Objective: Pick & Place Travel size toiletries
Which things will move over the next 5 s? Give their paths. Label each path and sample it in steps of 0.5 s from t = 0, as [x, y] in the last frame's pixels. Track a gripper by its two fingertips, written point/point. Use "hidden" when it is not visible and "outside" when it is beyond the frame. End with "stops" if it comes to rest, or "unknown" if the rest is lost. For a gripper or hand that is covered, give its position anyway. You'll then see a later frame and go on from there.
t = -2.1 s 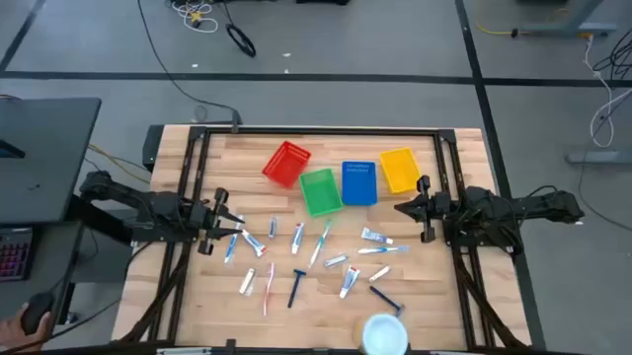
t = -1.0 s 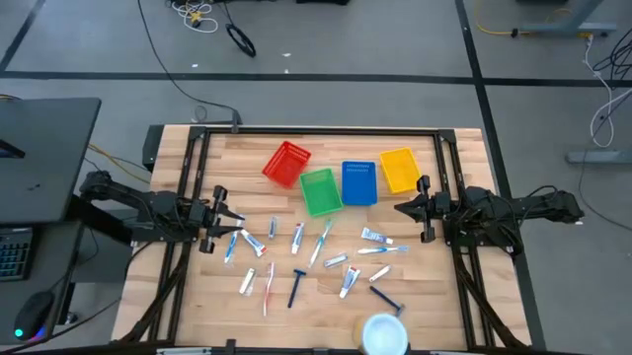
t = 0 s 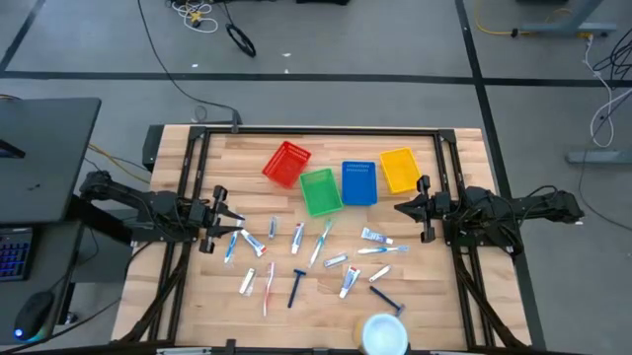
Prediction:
robot's left gripper: [245, 220]/[244, 228] [245, 220]/[244, 228] [245, 220]/[244, 228] [245, 220]/[244, 228] [245, 220]/[244, 228] [245, 220]/[244, 228] [238, 226]/[234, 234] [240, 188]/[242, 198] [238, 202]/[243, 210] [232, 212]/[241, 218] [233, 227]/[241, 231]
robot's right gripper: [395, 207]/[395, 207] [395, 207]/[395, 207] [395, 207]/[395, 207] [396, 206]/[396, 206] [413, 162]/[413, 162] [414, 161]/[414, 161] [408, 168]/[409, 168] [410, 168]/[410, 168] [389, 167]/[389, 167] [365, 171]/[367, 168] [361, 171]/[365, 164]

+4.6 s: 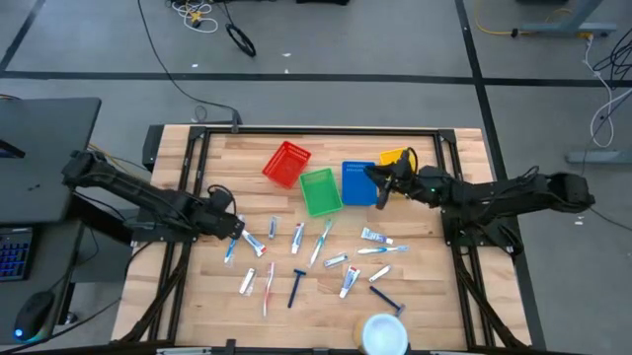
blue and white toothbrush: [233, 240] [232, 239] [231, 238] [240, 223] [266, 178] [280, 157] [280, 161] stops
robot's left gripper: [231, 216]/[239, 221] [233, 229]/[241, 232] [231, 231]/[235, 232] [236, 218]/[239, 219] [272, 169]/[274, 171] [296, 145]/[297, 147] [290, 153]/[291, 155] [288, 156]/[290, 158] [289, 156]/[291, 158] [288, 159]/[289, 162] [289, 161]/[290, 164]

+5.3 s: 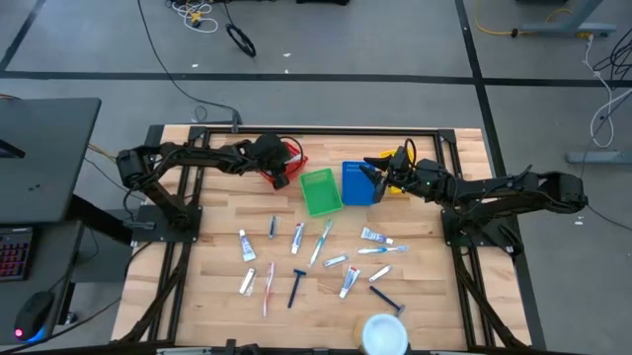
blue and white toothpaste tube: [247, 246] [247, 246] [247, 246] [247, 246] [247, 246] [246, 246] [245, 247] [242, 248] [239, 248] [241, 243] [262, 219]
robot's left gripper: [286, 158]/[289, 164] [286, 155]/[290, 163] [268, 172]/[274, 180] [256, 205]/[265, 210] [235, 232]/[245, 233] [242, 238]/[251, 238] [241, 244]/[250, 244] [242, 239]/[252, 241] [241, 240]/[250, 243] [239, 240]/[245, 242] [258, 226]/[262, 228]
robot's right gripper: [360, 166]/[364, 159] [360, 166]/[364, 159] [357, 176]/[360, 168] [354, 184]/[358, 172] [355, 184]/[358, 173] [356, 176]/[361, 165] [357, 171]/[362, 159] stops

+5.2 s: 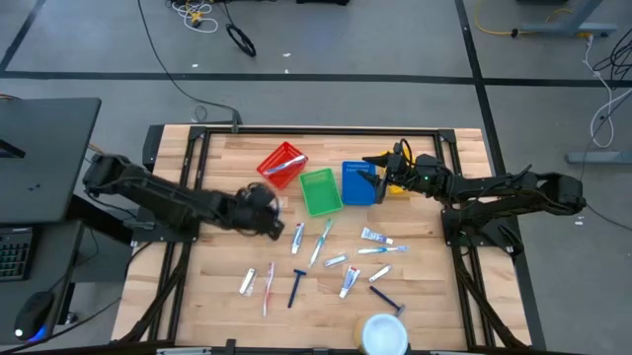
blue and white toothpaste tube: [271, 209] [310, 184] [315, 184] stops
silver nail clipper: [336, 260] [336, 260] [336, 260] [336, 260] [336, 260] [336, 260] [336, 260] [335, 260] [335, 258] [336, 235] [349, 193]
robot's left gripper: [277, 207]/[280, 210] [318, 180]/[320, 185] [323, 183]/[325, 187] [325, 172]/[328, 180] [308, 163]/[310, 172] [304, 172]/[306, 180] [314, 161]/[316, 170] [315, 169]/[316, 178] stops
robot's right gripper: [357, 171]/[362, 159] [357, 170]/[362, 158] [357, 170]/[362, 158] [353, 185]/[357, 173] [342, 210]/[342, 197] [333, 224]/[333, 211] [336, 251]/[335, 238] [341, 264]/[339, 251] [341, 259]/[340, 251] [339, 247]/[338, 244] [358, 189]/[358, 186]

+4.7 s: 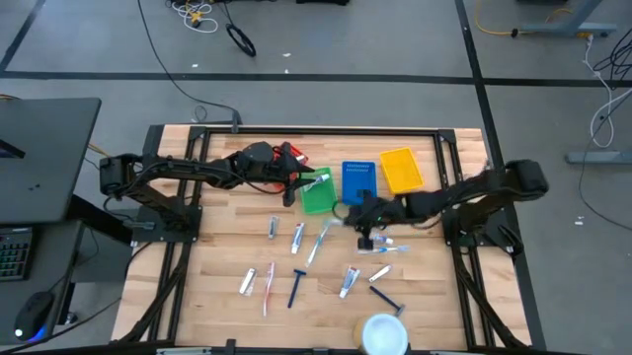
silver nail clipper: [337, 222] [357, 175] stops
dark blue razor: [388, 301] [388, 301] [388, 301] [388, 301] [388, 301] [388, 301] [388, 301] [389, 301] [391, 300] [396, 287] [400, 255]
jar with pale blue lid: [381, 335] [381, 335] [381, 335] [381, 335] [381, 335] [381, 335] [381, 335] [381, 338] [379, 344] stops
robot's left gripper: [315, 171]/[316, 180] [315, 169]/[316, 178] [317, 166]/[317, 175] [315, 162]/[316, 171] [314, 160]/[316, 169] [315, 158]/[318, 167] [316, 158]/[318, 167] [316, 158]/[318, 167] [316, 158]/[318, 167] [317, 160]/[319, 169] [324, 202]/[321, 211]
robot's right gripper: [344, 223]/[344, 219] [363, 179]/[364, 176] [360, 174]/[362, 169] [359, 186]/[361, 176] [376, 219]/[378, 208] [390, 263]/[391, 252] [390, 300]/[392, 290] [394, 310]/[397, 299] [395, 305]/[397, 298] [402, 288]/[403, 285] [405, 257]/[406, 255]

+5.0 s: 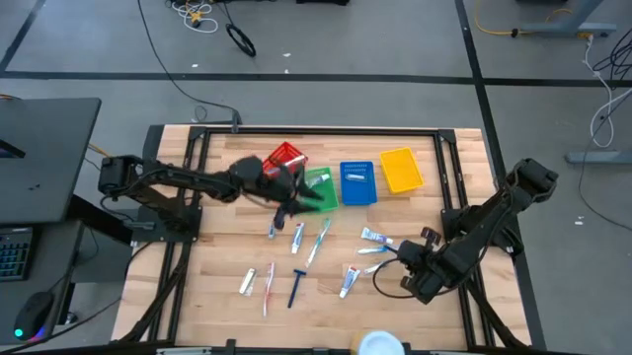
dark blue razor: [400, 255] [394, 243] [405, 172] stops
jar with pale blue lid: [378, 348] [378, 348] [378, 348] [378, 348] [378, 348] [378, 348] [378, 348] [378, 348] [378, 348] [373, 350] [357, 338]
robot's left gripper: [324, 202]/[321, 211] [320, 241]/[315, 252] [318, 250]/[314, 260] [318, 248]/[314, 259] [321, 235]/[319, 246] [322, 234]/[320, 245] [322, 234]/[320, 245] [322, 234]/[320, 245] [322, 234]/[320, 244] [324, 221]/[323, 231] [325, 220]/[324, 230]
robot's right gripper: [405, 257]/[406, 255] [397, 241]/[398, 239] [407, 174]/[409, 172] [401, 165]/[403, 163] [402, 173]/[405, 171] [396, 177]/[403, 172] [376, 198]/[377, 197] [404, 302]/[404, 301] outside outside outside

